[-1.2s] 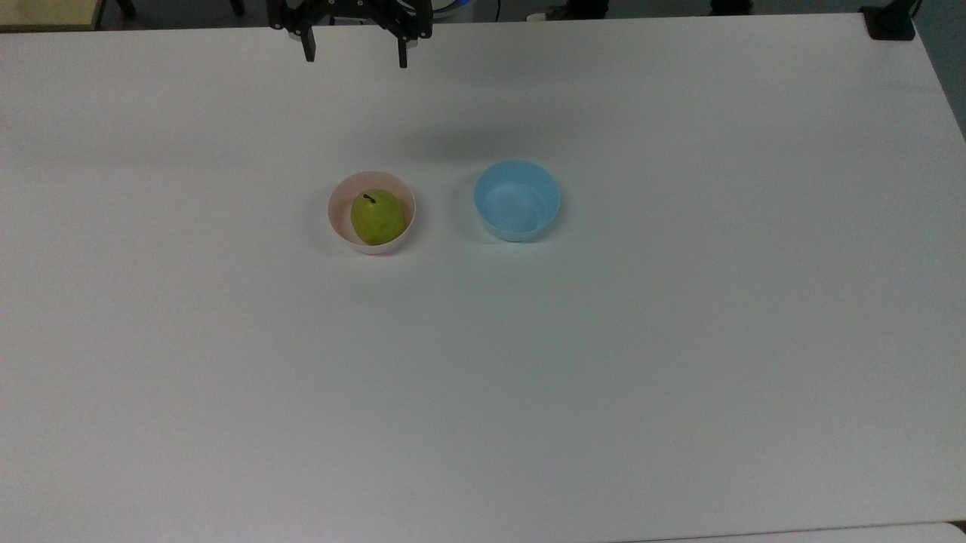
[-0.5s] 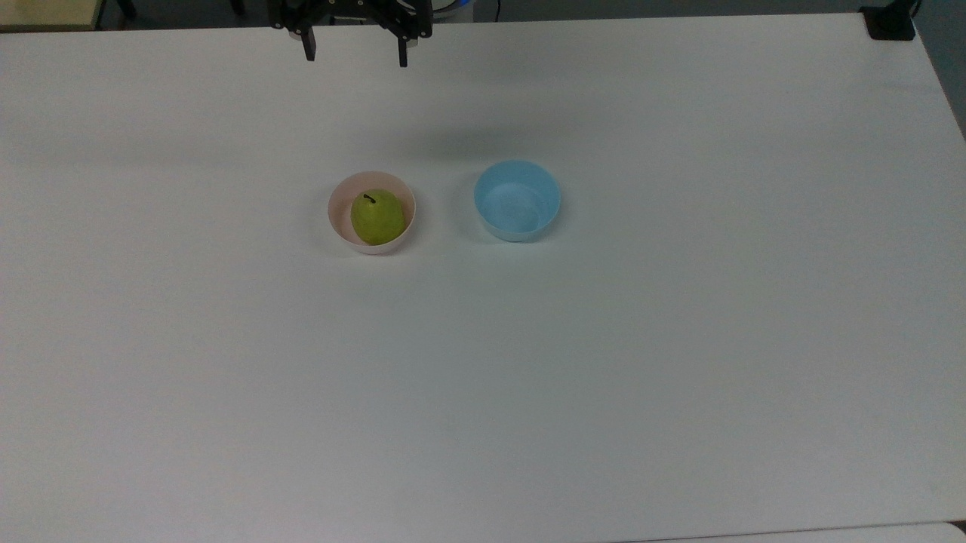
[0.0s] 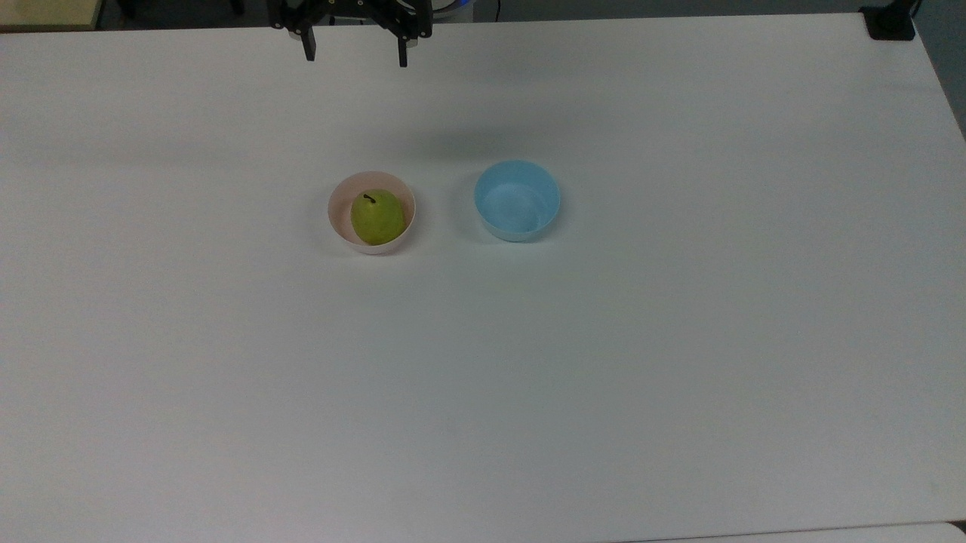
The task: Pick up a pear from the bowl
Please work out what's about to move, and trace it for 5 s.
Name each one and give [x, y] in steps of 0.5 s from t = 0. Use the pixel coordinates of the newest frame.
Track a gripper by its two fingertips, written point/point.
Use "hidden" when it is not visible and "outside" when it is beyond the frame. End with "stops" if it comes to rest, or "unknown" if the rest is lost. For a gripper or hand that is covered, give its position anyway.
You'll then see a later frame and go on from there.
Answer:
green pear: [377, 217] [377, 217] [377, 217] [377, 217] [377, 217] [377, 217] [377, 217] [377, 217] [376, 216] [365, 183] [308, 146]
black two-finger gripper: [311, 60]/[403, 66] [311, 61]/[403, 67] [313, 71]/[404, 73] [322, 109]/[408, 101] [333, 162]/[414, 153] [342, 196]/[412, 186] [344, 215]/[406, 205] [346, 220]/[402, 210] [349, 218]/[399, 209] [337, 182]/[391, 175] [276, 145]/[337, 140]

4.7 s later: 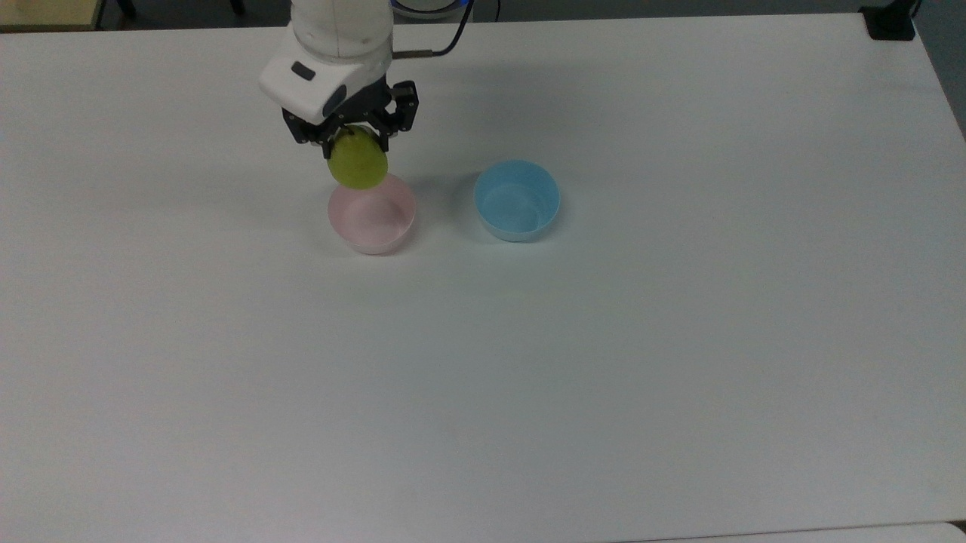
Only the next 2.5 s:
green pear: [358, 158] [266, 136] [213, 211] [208, 249] stops
black two-finger gripper: [328, 157]/[385, 151] [233, 134]/[296, 131] [183, 208]/[243, 208] [178, 243]/[236, 243] [176, 233]/[256, 234] [226, 201]/[312, 204]

